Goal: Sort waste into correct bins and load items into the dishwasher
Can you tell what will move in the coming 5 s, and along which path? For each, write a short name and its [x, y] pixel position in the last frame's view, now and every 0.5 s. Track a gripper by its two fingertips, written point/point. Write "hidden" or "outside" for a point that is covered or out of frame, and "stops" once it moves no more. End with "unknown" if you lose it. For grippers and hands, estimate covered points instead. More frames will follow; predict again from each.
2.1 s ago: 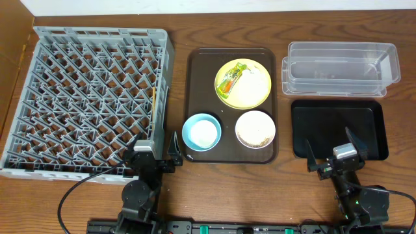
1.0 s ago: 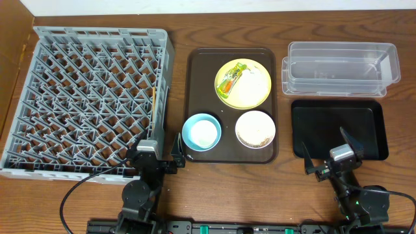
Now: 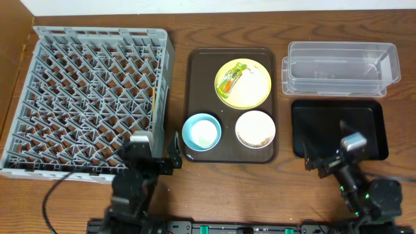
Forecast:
crumpled white napkin: [252, 84] [252, 84] [252, 84] [252, 84] [252, 84] [263, 71] [281, 49] [309, 48] [312, 73] stops
yellow-green snack wrapper: [231, 79] [231, 79] [231, 79] [231, 79] [231, 79] [231, 79] [231, 78] [231, 78] [231, 78] [237, 85] [264, 83]
left gripper: [129, 134]/[176, 132] [179, 131]/[186, 124] [193, 138]/[195, 126] [165, 147]/[158, 125] stops
right gripper: [304, 139]/[341, 121] [282, 115]/[280, 103] [249, 115]/[242, 104] [246, 127]/[241, 111] [246, 108]/[242, 93] [257, 84]/[254, 71] [280, 59]/[279, 49] [280, 57]/[278, 47] [235, 76]/[231, 64] [235, 89]/[238, 82] [259, 86]/[265, 81]

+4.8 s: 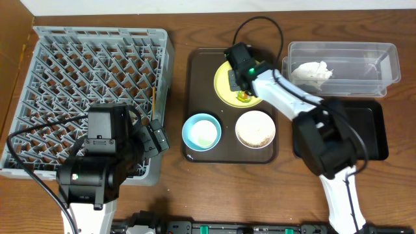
yellow-green snack wrapper: [243, 89] [287, 77] [317, 69] stops
pinkish white bowl: [255, 129] [255, 129] [255, 129] [255, 129] [260, 128] [263, 126] [268, 119] [285, 107] [307, 107] [312, 103] [311, 104]
rice food scraps: [255, 131] [255, 131] [255, 131] [255, 131] [260, 130] [263, 128] [269, 121] [292, 114] [317, 122] [322, 123] [322, 123]
right gripper: [239, 93]/[244, 88] [283, 77]/[289, 73] [298, 74]/[300, 66] [248, 115]/[252, 107] [238, 131]/[247, 127] [242, 130]/[250, 127] [249, 121]/[256, 118] [275, 105]/[279, 102] [305, 102]/[305, 99] [312, 98]/[313, 95] [310, 100]/[311, 97]

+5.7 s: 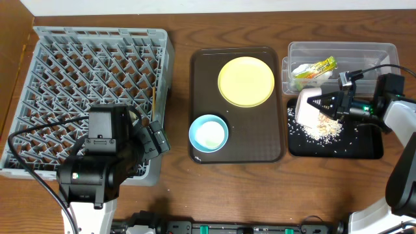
pinkish white bowl: [308, 107] [294, 111] [267, 119] [264, 127] stops
white cup: [210, 135] [210, 135] [210, 135] [210, 135] [210, 135] [214, 130] [218, 113] [220, 97] [214, 99] hidden hidden
left gripper: [166, 149]/[159, 126] [166, 149]/[159, 126] [166, 149]/[159, 126] [167, 149]/[160, 126] [169, 148]/[162, 126] [172, 142]/[165, 122] [192, 121]/[188, 108] [213, 102]/[212, 95] [220, 108]/[217, 100] [178, 125]/[181, 115] [106, 158]/[118, 144]
right gripper: [307, 102]/[307, 99] [290, 110]/[290, 106] [254, 129]/[255, 123] [241, 139]/[243, 131] [225, 139]/[224, 129] [226, 130]/[225, 122] [231, 107]/[230, 100] [234, 86]/[234, 81] [229, 88]/[229, 83] [235, 108]/[230, 90] [237, 127]/[228, 117]

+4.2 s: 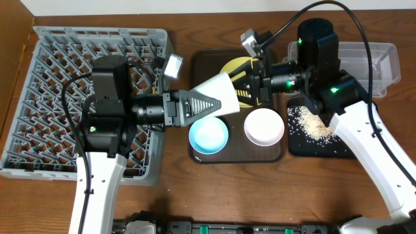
white cup: [216, 96] hidden hidden hidden [80, 158] [79, 158] hidden hidden hidden hidden hidden
left gripper: [222, 105]/[219, 98] [149, 138]/[156, 127] [99, 160]/[111, 146] [85, 164]/[97, 150] [77, 167]/[89, 149] [80, 168]/[91, 144] [112, 158]/[118, 137] [144, 149]/[145, 129] [162, 143]/[161, 124] stops
right gripper: [235, 97]/[231, 74] [236, 116]/[229, 101] [236, 129]/[226, 119] [235, 133]/[224, 122] [236, 135]/[225, 124] [236, 135]/[226, 123] [237, 132]/[227, 119] [237, 129]/[229, 114] [244, 130]/[233, 111] [263, 144]/[245, 117] [280, 143]/[282, 121]

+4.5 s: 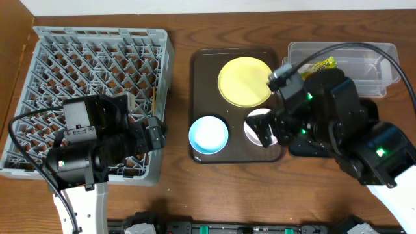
pinkish white bowl: [264, 127] [264, 127] [264, 127] [264, 127] [264, 127] [264, 127] [264, 127] [264, 127] [264, 127] [265, 127] [248, 111]
left gripper: [162, 142]/[161, 124] [162, 142]/[161, 124] [162, 142]/[161, 124] [162, 142]/[161, 124] [162, 142]/[161, 124] [163, 141]/[162, 124] [182, 136]/[184, 122] [210, 129]/[215, 120] [238, 122]/[247, 118] [246, 126]/[254, 124] [227, 111]/[234, 110]
right gripper: [265, 146]/[246, 119] [281, 143]/[284, 121] [297, 140]/[322, 123] [308, 138]/[349, 126] [306, 140]/[345, 128] stops

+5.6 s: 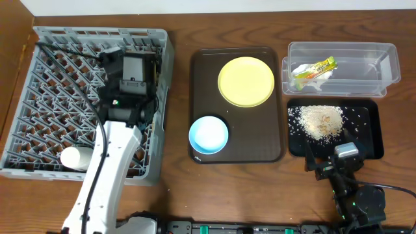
pinkish white bowl: hidden hidden [117, 98] [117, 99] [132, 106] [141, 112] stops
light blue bowl: [209, 135] [209, 135] [209, 135] [209, 135] [209, 135] [209, 135] [211, 135] [221, 137] [195, 129] [109, 106] [78, 102]
left gripper: [117, 86]/[120, 81] [111, 92]/[113, 87] [105, 98]/[107, 93] [106, 98]/[108, 94] [114, 106]/[117, 99] [177, 130]/[183, 122] [190, 133]/[199, 130] [203, 137]/[213, 135] [179, 131]/[187, 128] [97, 112]/[103, 108] [65, 105]/[68, 100]

